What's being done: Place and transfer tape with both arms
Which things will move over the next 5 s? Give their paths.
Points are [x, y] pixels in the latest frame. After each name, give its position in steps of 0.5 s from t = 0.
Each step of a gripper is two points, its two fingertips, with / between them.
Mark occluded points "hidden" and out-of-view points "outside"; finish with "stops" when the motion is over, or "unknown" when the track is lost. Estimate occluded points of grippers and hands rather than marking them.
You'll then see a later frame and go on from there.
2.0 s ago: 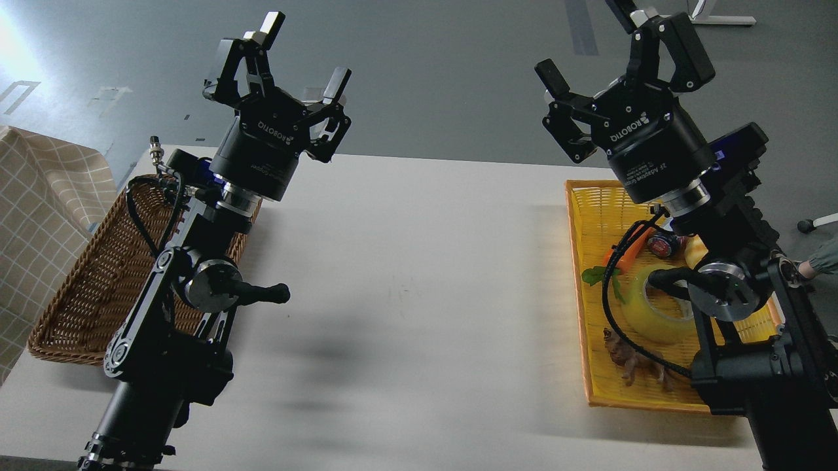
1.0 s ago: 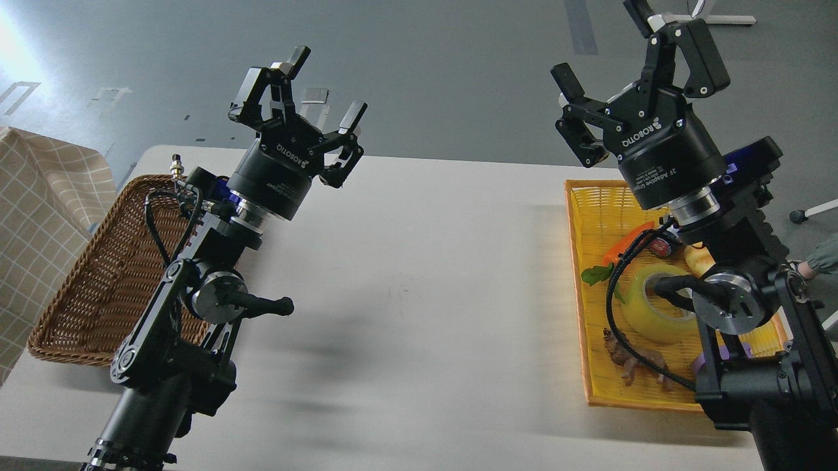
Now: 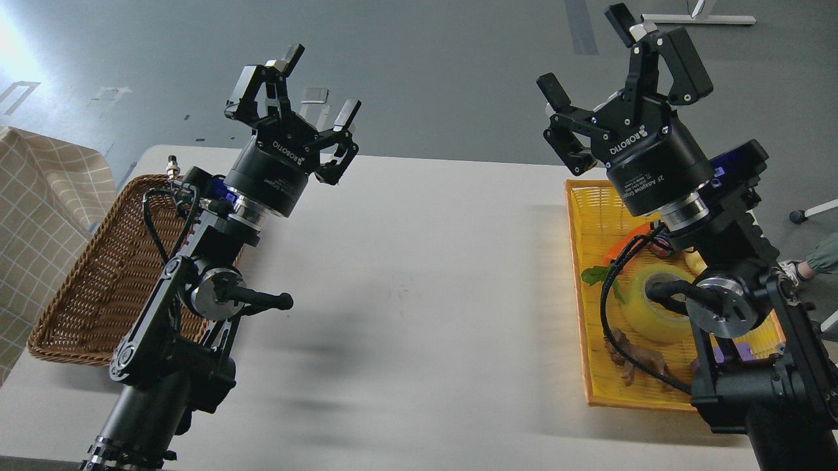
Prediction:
robot's left gripper: [298, 47]/[351, 97] [300, 52]/[353, 101] [294, 48]/[348, 97] [273, 36]/[335, 83] [265, 35]/[331, 80] [265, 35]/[331, 80] [266, 48]/[330, 91] [263, 50]/[327, 93] [260, 50]/[325, 93] [263, 64]/[326, 106] [262, 77]/[323, 118]
robot's right gripper: [614, 7]/[547, 72] [610, 15]/[545, 79] [610, 16]/[546, 80] [611, 17]/[547, 80] [616, 12]/[546, 77] [657, 59]/[618, 119] [692, 118]/[707, 152] [827, 5]/[806, 56] [814, 63]/[814, 104] [716, 185]/[767, 194] [697, 213]/[754, 216]

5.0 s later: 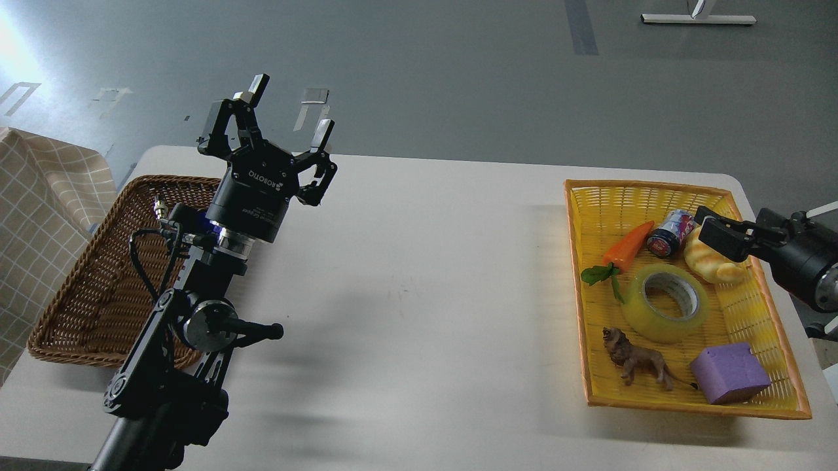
yellow tape roll: [665, 302] [665, 302] [665, 302] [665, 302] [665, 302] [665, 302] [663, 300] [677, 283] [672, 197] [498, 171] [406, 237]
robot's right gripper: [696, 215]/[754, 217] [686, 253]/[740, 260] [672, 261]/[722, 268] [664, 277]/[712, 282] [665, 284]/[713, 291] [667, 288]/[697, 292] [687, 297]/[687, 297] [696, 283]/[696, 283] [692, 184]/[692, 184] [513, 161]/[513, 161] [422, 222]/[422, 222]

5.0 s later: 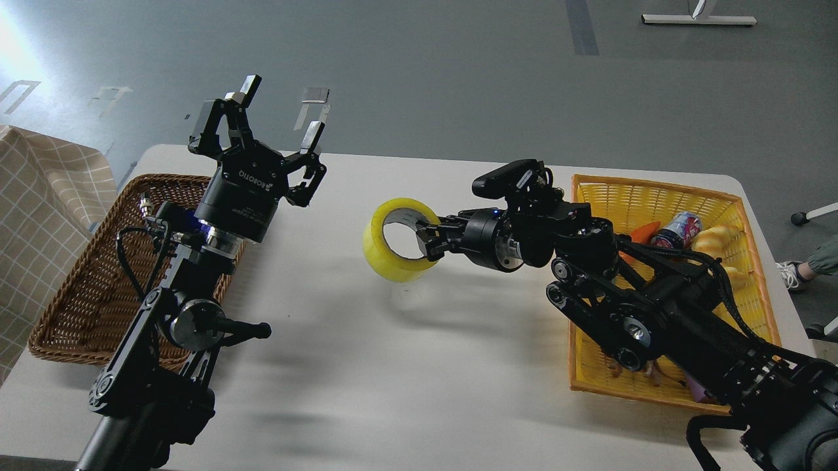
yellow tape roll: [403, 239] [415, 269] stops
robot's left gripper: [254, 78]/[314, 120] [248, 78]/[309, 120] [243, 83]/[303, 123] [244, 90]/[303, 130] [252, 85]/[307, 129] [267, 32]/[325, 80] [302, 43]/[349, 93] [399, 58]/[385, 86] [407, 107]/[381, 121] [435, 200]/[393, 181] [414, 244]/[374, 225]
robot's right gripper: [422, 224]/[422, 224] [432, 257]/[433, 257] [420, 279]/[456, 263] [424, 159]/[470, 155] [541, 23]/[526, 77] outside/[595, 41] outside/[576, 45] [641, 3]/[579, 64] outside/[585, 61] outside/[590, 60] [668, 2]/[606, 62]

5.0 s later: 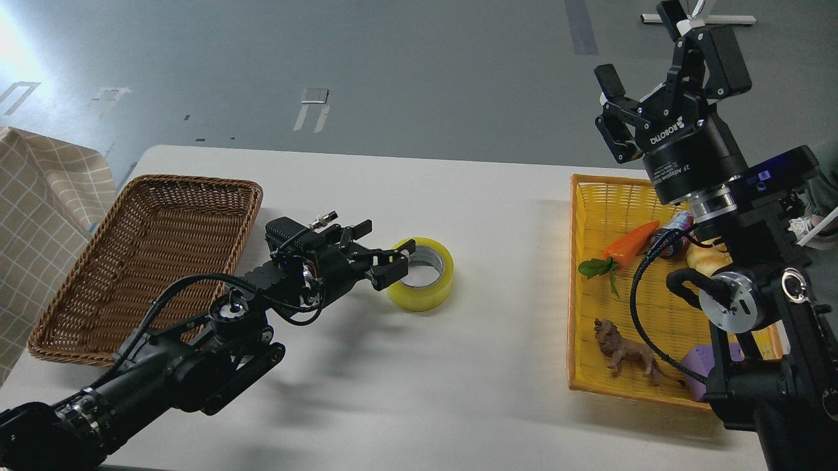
yellow tape roll: [419, 273] [419, 273] [419, 273] [416, 273] [413, 273] [410, 266] [395, 224] [304, 207] [207, 204] [163, 234] [160, 255]
robot's left gripper: [413, 244]/[373, 226] [411, 248]/[370, 232] [422, 258]/[383, 242] [408, 261]/[371, 245] [399, 257]/[393, 254] [398, 251]/[398, 251] [378, 203]/[378, 203] [270, 142]/[270, 142] [176, 184]/[176, 184] [129, 218]/[129, 218] [133, 239]/[126, 238]
robot's right gripper: [668, 1]/[606, 61] [665, 7]/[604, 66] [664, 10]/[604, 69] [663, 35]/[606, 91] [662, 44]/[606, 98] [660, 54]/[606, 107] [659, 59]/[606, 112] [660, 61]/[607, 113] [663, 78]/[611, 128] [663, 82]/[611, 132] [662, 93]/[612, 141]

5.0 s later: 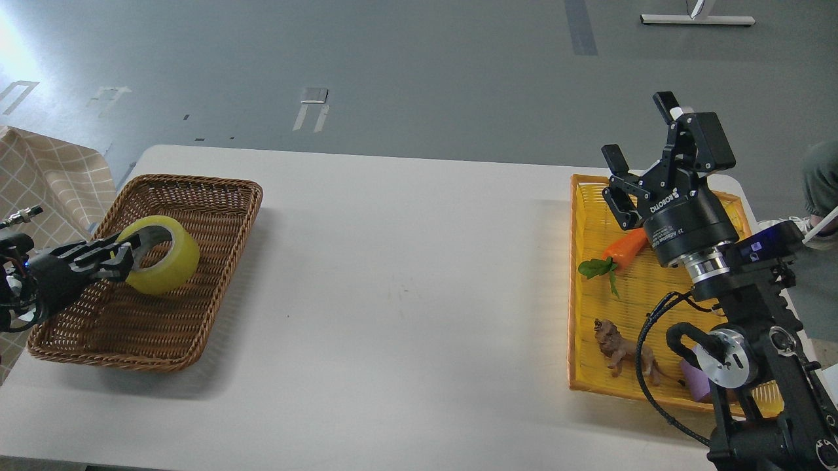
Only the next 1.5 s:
robot's left gripper: [133, 239]/[126, 238] [150, 242]/[105, 236] [163, 141]/[131, 157] [270, 48]/[275, 87]
robot's right gripper: [662, 93]/[612, 142] [662, 99]/[611, 147] [654, 82]/[602, 132] [614, 44]/[567, 100]

